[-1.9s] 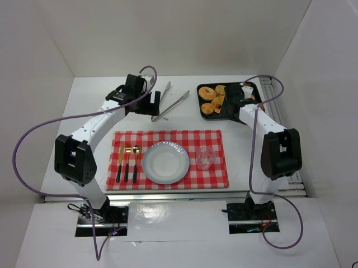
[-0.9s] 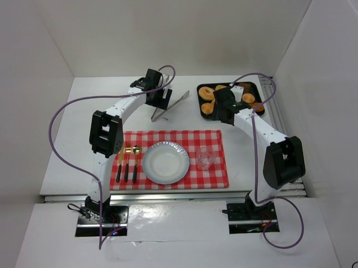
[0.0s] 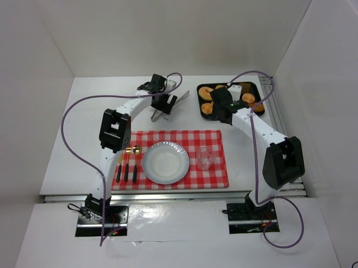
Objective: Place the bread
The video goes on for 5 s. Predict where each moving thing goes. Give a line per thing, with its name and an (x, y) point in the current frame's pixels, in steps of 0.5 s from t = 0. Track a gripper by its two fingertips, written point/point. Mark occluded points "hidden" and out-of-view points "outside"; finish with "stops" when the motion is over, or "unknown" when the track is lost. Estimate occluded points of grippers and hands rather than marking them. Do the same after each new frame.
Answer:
metal tongs: (168, 104) (167, 98) (165, 93) (184, 101) (204, 111) (211, 114) (215, 116) (217, 116) (218, 117) (217, 119) (216, 120)
robot's left gripper: (157, 107)/(169, 113) (160, 105)/(171, 109) (159, 103)/(164, 105) (181, 101)/(186, 104) (200, 113)/(206, 115) (208, 116)/(216, 118) (210, 117)/(218, 120) (212, 117)/(220, 121) (213, 117)/(221, 121) (213, 117)/(221, 122) (211, 121)/(219, 125)
robot's right gripper: (220, 118)/(238, 121) (220, 118)/(239, 121) (221, 117)/(239, 121) (233, 105)/(252, 112) (244, 100)/(263, 109) (245, 99)/(264, 109) (247, 100)/(266, 110) (247, 102)/(266, 111) stops

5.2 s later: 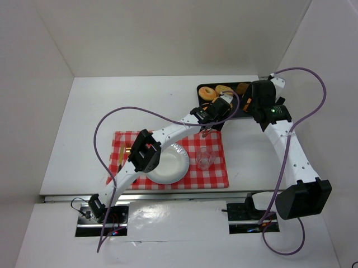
metal tongs: (216, 121) (214, 122) (214, 122) (214, 117) (213, 110) (198, 108) (172, 123) (156, 156) (152, 172) (156, 168) (158, 115)
golden croissant bread: (222, 104) (222, 104) (222, 104) (223, 101) (223, 94) (210, 93) hidden (168, 141) (167, 158) (169, 165) (169, 166)
robot's left gripper: (211, 121)/(219, 125) (209, 123)/(217, 127) (211, 124)/(215, 126) (213, 118)/(216, 120) (211, 111)/(214, 112) (200, 107)/(203, 109) (170, 120)/(174, 121) (151, 158)/(155, 160) (149, 173)/(154, 175) (150, 171)/(158, 175) (153, 117)/(161, 118)

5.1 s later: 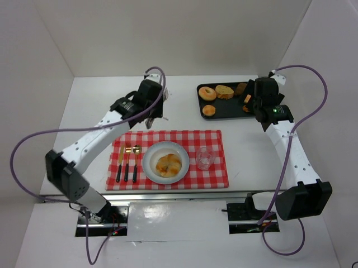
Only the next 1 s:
metal tongs: (158, 109) (170, 101) (170, 106)
robot's left gripper: (153, 110)/(161, 111) (160, 102)/(175, 104) (147, 97)/(165, 97)

